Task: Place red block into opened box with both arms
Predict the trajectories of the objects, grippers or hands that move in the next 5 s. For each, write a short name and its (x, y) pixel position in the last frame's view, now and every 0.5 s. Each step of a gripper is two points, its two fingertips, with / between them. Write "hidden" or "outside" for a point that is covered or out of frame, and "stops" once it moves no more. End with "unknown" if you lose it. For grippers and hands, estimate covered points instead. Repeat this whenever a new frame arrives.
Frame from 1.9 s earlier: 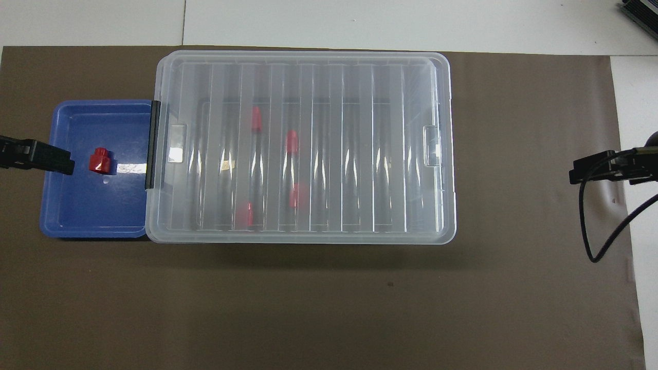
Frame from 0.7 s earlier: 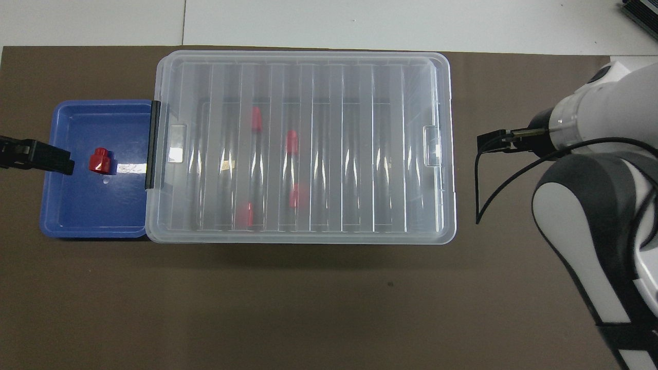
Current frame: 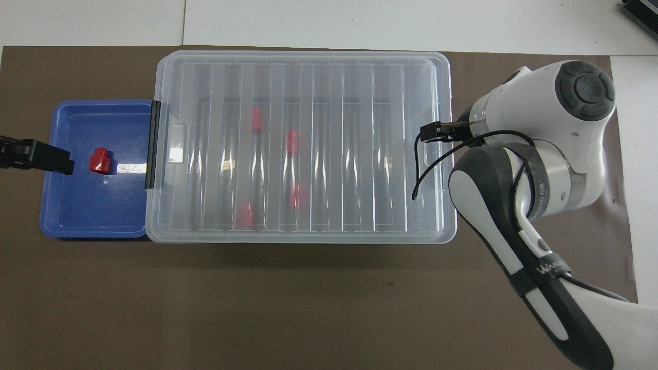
clear plastic lid: (302, 147) (303, 147) (335, 147) (365, 146) (384, 147) (407, 148) stops
red block: (100, 160) (100, 160) (100, 160) (100, 160) (100, 160) (100, 160) (100, 160) (100, 160) (99, 156) (74, 149) (103, 144)
robot's left gripper: (65, 166)/(5, 161) (65, 166)/(5, 160) (68, 162)/(9, 158) (80, 160)/(26, 157) (95, 163)/(49, 163) (100, 165)/(58, 165) (116, 165)/(78, 166) (116, 164)/(85, 164) (107, 160)/(93, 160) (79, 153)/(64, 152) (86, 147)/(68, 149)
robot's right gripper: (470, 137)/(429, 138) (486, 135)/(445, 135) (513, 132)/(471, 132) (543, 134)/(500, 132) (561, 137)/(517, 134) (586, 139)/(541, 136) (590, 139)/(545, 136) (626, 140)/(573, 135) (644, 181)/(588, 175) (618, 185)/(562, 182) (629, 187)/(572, 184)

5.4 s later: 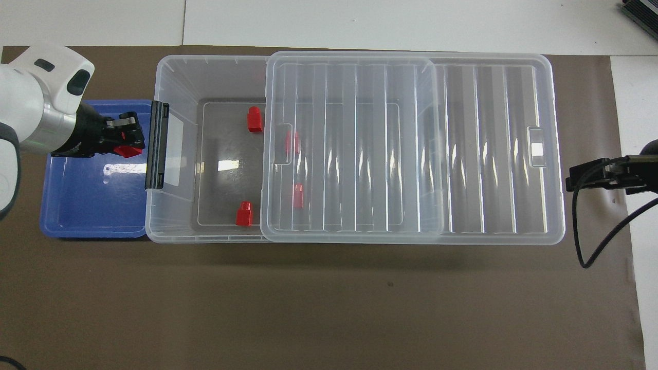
clear plastic lid: (411, 148) (411, 148) (411, 148) (411, 148) (411, 148) (411, 148) (411, 148) (411, 148) (411, 148) (399, 148) (381, 147)
red block: (128, 141) (176, 137) (205, 143) (218, 146) (227, 148) stops
robot's left gripper: (139, 141)/(121, 147) (185, 139)/(168, 144) (210, 145)/(195, 149) (223, 147)/(210, 149) (232, 147)/(219, 150) (241, 145)/(211, 152) (250, 142)/(216, 154) (231, 145)/(191, 160) (187, 148)/(137, 160) (93, 158)/(34, 160) (46, 166)/outside
robot's right gripper: (627, 187)/(570, 185) (627, 187)/(571, 184) (627, 187)/(571, 184) (627, 187)/(571, 184) (629, 187)/(574, 184) (615, 185)/(580, 184) (603, 185)/(603, 185) (621, 165)/(620, 165) (597, 139)/(597, 139) (556, 126)/(556, 126) (525, 122)/(525, 123)

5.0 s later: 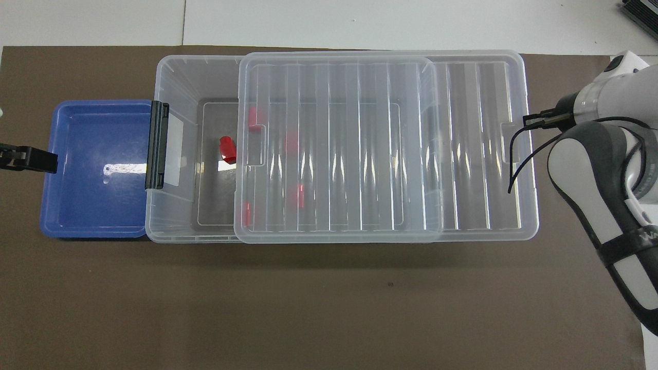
clear plastic lid: (385, 147) (349, 147) (326, 147) (314, 148) (309, 148) stops
robot's left gripper: (48, 165)/outside (52, 162)/outside (65, 158)/(9, 151) (66, 156)/(9, 149) (60, 155)/(3, 149) (52, 155)/outside (58, 155)/(1, 150) stops
robot's right gripper: (528, 122)/(527, 122) (497, 124)/(496, 124) (470, 128)/(470, 128) (460, 131)/(460, 131) (457, 135)/(457, 135) (509, 137)/(491, 139) (595, 153)/(545, 154) (632, 183)/(575, 182) stops

